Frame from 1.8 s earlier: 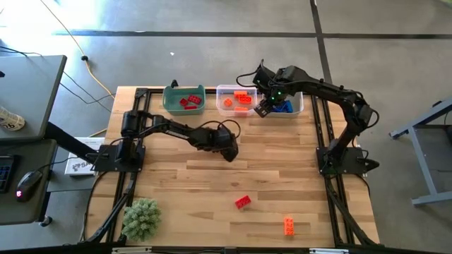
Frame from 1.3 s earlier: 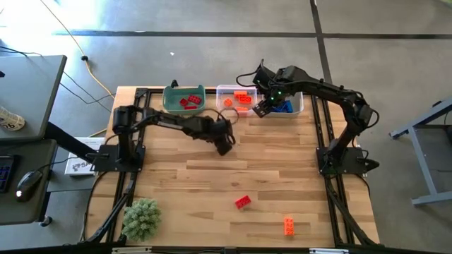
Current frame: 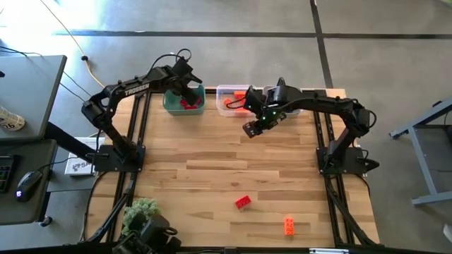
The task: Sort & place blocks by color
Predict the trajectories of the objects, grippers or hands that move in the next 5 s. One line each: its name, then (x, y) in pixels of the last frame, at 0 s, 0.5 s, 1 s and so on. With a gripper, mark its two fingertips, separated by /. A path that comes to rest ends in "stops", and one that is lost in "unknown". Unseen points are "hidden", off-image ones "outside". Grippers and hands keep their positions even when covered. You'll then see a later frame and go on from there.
robot's left gripper: (184, 91)/(189, 94) (184, 92)/(190, 97) (187, 100)/(194, 106) (194, 116)/(200, 123) (199, 131)/(204, 139) (201, 141)/(205, 150) (201, 142)/(206, 151) (201, 142)/(206, 151) (202, 142)/(206, 151) (201, 138)/(206, 147) (209, 127)/(214, 135)
robot's right gripper: (255, 133)/(262, 129) (261, 153)/(268, 148) (265, 173)/(273, 168) (273, 191)/(282, 187) (283, 211)/(292, 208) (286, 223)/(295, 220) (287, 228)/(296, 226) (284, 229)/(293, 227) (285, 231)/(294, 228) (282, 229)/(285, 228) (271, 187)/(274, 186)

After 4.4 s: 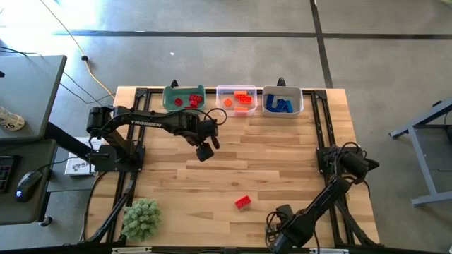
orange rectangular block: hidden hidden hidden (245, 102) (243, 91) (243, 98) (244, 100) (245, 103) stops
robot's left gripper: (201, 139)/(206, 148) (208, 130)/(212, 138) (212, 120)/(216, 129) (216, 116)/(221, 125) (221, 124)/(226, 131) (224, 138)/(228, 147) (224, 152)/(229, 160) (205, 154)/(210, 163) (193, 150)/(196, 161) stops
robot's right gripper: (284, 231)/(288, 230) (273, 198)/(276, 197) (259, 144)/(262, 143) (245, 102)/(248, 101) (241, 95)/(244, 93) (241, 102)/(246, 98) (243, 100)/(248, 95) (247, 130)/(250, 125) (246, 159)/(247, 152) (246, 181)/(244, 171) (246, 198)/(243, 188)

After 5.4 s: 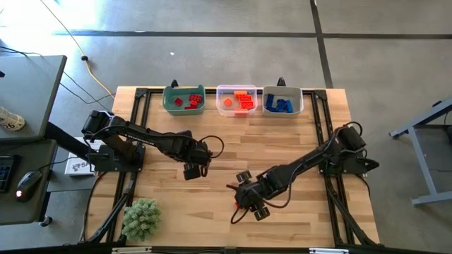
red rectangular block: (242, 202) hidden hidden hidden hidden hidden (220, 126) hidden hidden hidden (200, 98)
robot's left gripper: (192, 151)/(194, 162) (192, 154)/(194, 165) (192, 154)/(194, 165) (192, 153)/(195, 164) (193, 139)/(195, 149) (189, 124)/(193, 133) (196, 119)/(200, 126) (204, 112)/(210, 114) (213, 104)/(219, 105) (216, 100)/(220, 101) (217, 99)/(218, 99)
robot's right gripper: (245, 204)/(241, 195) (246, 206)/(242, 197) (247, 206)/(244, 199) (244, 205)/(244, 200) (234, 191)/(234, 185) (230, 163)/(229, 158) (227, 138)/(227, 133) (223, 120)/(222, 115) (221, 106)/(221, 101) (219, 103)/(219, 98) (220, 103)/(221, 95)

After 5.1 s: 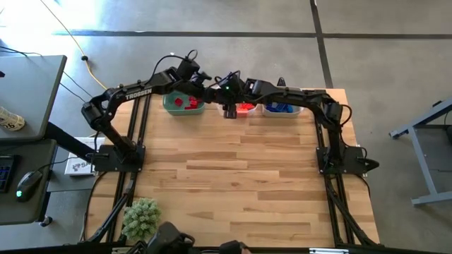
robot's left gripper: (214, 97)/(216, 98) (196, 89)/(199, 90) (190, 90)/(194, 92) (196, 94)/(202, 97) (202, 103)/(206, 109) (192, 129)/(194, 136) (181, 139)/(180, 147) (173, 140)/(171, 148) (179, 144)/(177, 152) stops
robot's right gripper: (221, 103)/(222, 93) (223, 100)/(224, 89) (222, 101)/(223, 90) (218, 112)/(220, 101) (214, 141)/(216, 132) (210, 154)/(212, 143) (216, 145)/(218, 133) (241, 128)/(244, 118) (266, 131)/(268, 123) (279, 133)/(281, 125) (281, 139)/(283, 131)

